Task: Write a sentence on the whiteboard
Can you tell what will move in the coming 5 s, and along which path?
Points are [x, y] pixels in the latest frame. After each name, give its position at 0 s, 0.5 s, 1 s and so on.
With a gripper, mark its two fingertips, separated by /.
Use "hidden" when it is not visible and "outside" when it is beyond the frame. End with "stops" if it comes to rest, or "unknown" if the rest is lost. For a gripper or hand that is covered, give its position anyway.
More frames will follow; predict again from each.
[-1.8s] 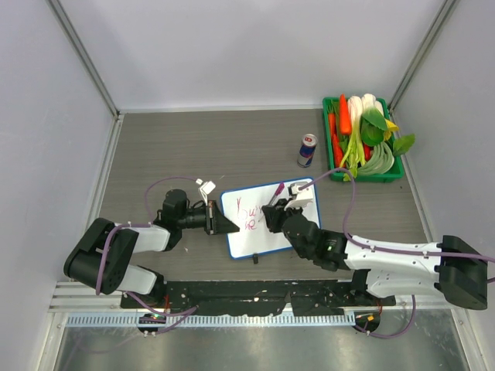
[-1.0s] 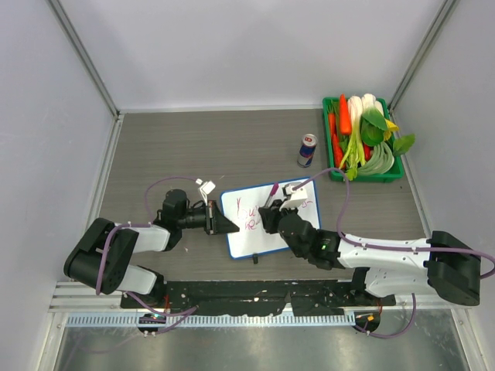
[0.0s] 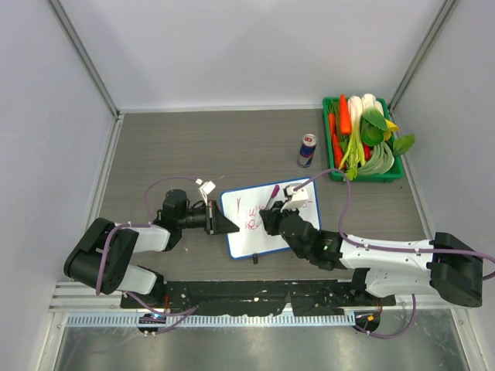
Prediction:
magenta-capped marker: [268, 205] [268, 204] [272, 200] [271, 198] [269, 198] [271, 201] [273, 204] [278, 202] [281, 197] [283, 194] [283, 191]
robot's left gripper: [238, 229]/[239, 229] [238, 229]/[239, 229] [238, 229]/[239, 229] [238, 229]/[239, 229] [238, 229]/[239, 229] [238, 229]/[239, 229] [238, 229]/[239, 229] [233, 230]/[239, 230] [212, 205]/[226, 209] [256, 205]/[269, 214] [275, 216]/[276, 217]
robot's right gripper: [263, 210]/[265, 210] [265, 210]/[267, 209] [267, 204]/[270, 204] [266, 201]/[269, 201] [264, 202]/[267, 202] [266, 206]/[269, 206] [267, 210]/[269, 210] [271, 207]/[274, 207] [276, 200]/[278, 200] stops

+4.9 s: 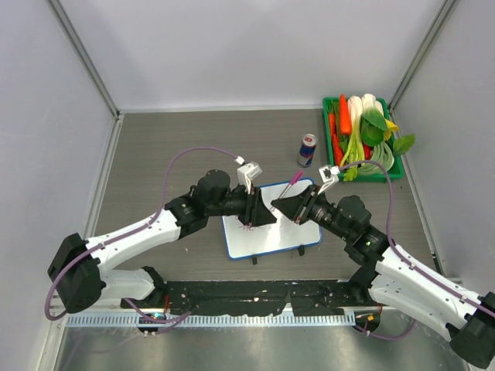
magenta-capped marker: [285, 192] [277, 189] [276, 193] [279, 198] [280, 198] [292, 197] [297, 199] [299, 199] stops
robot's left gripper: [273, 216]/[276, 219] [269, 216]/[270, 217] [263, 221]/[263, 221] [264, 227]/[265, 228] [264, 226]/[265, 228] [239, 241]/[256, 249] [247, 259]/[264, 264] [252, 257]/[256, 258] [246, 250]/[247, 250] [249, 252]/[262, 253] [236, 231]/[261, 232]
robot's right gripper: [273, 202]/[274, 201] [270, 202]/[282, 200] [266, 208]/[276, 200] [261, 213]/[264, 207] [262, 213]/[262, 213] [279, 203]/[281, 203] [286, 205]/[287, 205] [289, 204]/[290, 204] stops

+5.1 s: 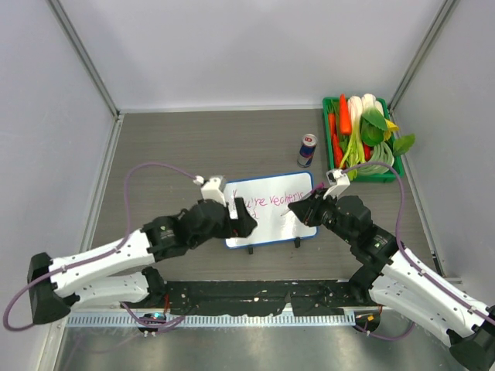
magenta-capped marker: [302, 199] [300, 198] [294, 196] [292, 196] [287, 197] [285, 198] [285, 199] stops
robot's left gripper: [231, 222]/[256, 222] [207, 203]/[225, 196] [232, 211]/[236, 209] [235, 212]/[237, 212] stops
robot's right gripper: [291, 205]/[293, 205] [289, 204]/[291, 204] [284, 202]/[286, 201] [283, 200]/[285, 199] [275, 202]/[278, 202] [274, 203]/[277, 202] [277, 202]/[279, 201] [280, 201]/[283, 201] [279, 200]/[281, 200] [278, 200]/[280, 200] [279, 206]/[281, 206]

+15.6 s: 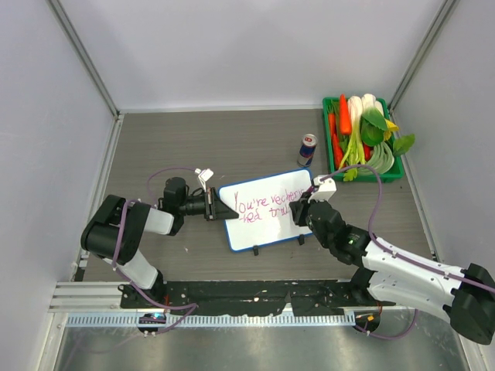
magenta-capped marker: [300, 199] [303, 198] [302, 196] [302, 196] [307, 198] [308, 195] [305, 193] [305, 197] [304, 201] [304, 206] [314, 201]
robot's right gripper: [293, 203]/[296, 203] [297, 203]/[299, 203] [297, 198]/[299, 198] [296, 197]/[298, 197] [301, 202]/[303, 202] [301, 197]/[304, 197] [299, 195]/[301, 195] [299, 199]/[302, 199] [297, 207]/[300, 207] [295, 213]/[297, 213] [306, 203]/[308, 203]

